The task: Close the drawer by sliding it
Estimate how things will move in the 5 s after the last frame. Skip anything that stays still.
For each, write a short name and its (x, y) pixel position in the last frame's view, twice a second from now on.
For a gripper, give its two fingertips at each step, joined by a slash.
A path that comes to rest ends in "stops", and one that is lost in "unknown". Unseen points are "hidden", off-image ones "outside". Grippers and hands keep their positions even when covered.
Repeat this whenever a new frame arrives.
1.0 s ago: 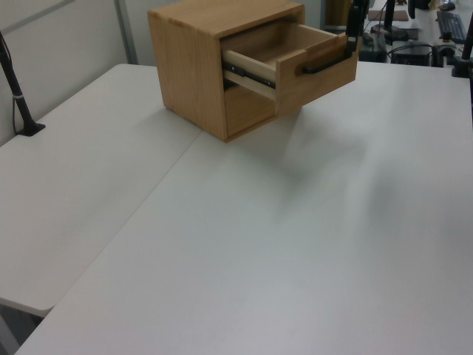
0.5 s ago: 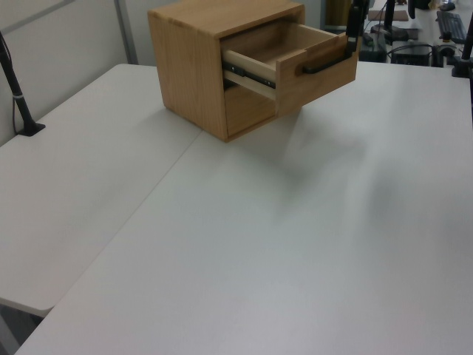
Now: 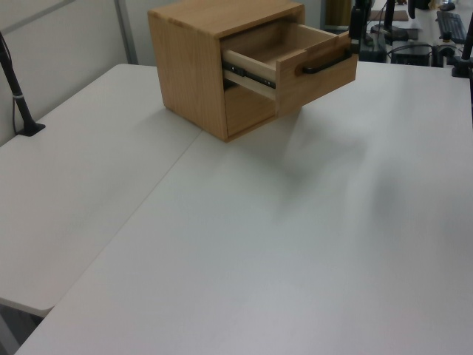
wooden drawer with black handle: (293, 65) (293, 65) (291, 64) (280, 58) (261, 49) (253, 47) stops
gripper: (360, 38)/(354, 53) (361, 50)/(346, 63) (332, 74)/(328, 77) (309, 72)/(307, 73) (281, 57)/(279, 58) (268, 55)/(265, 56) (282, 55)/(280, 55) (317, 63)/(314, 65) (351, 63)/(348, 66) (361, 46)/(359, 56) (355, 42)/(349, 56)

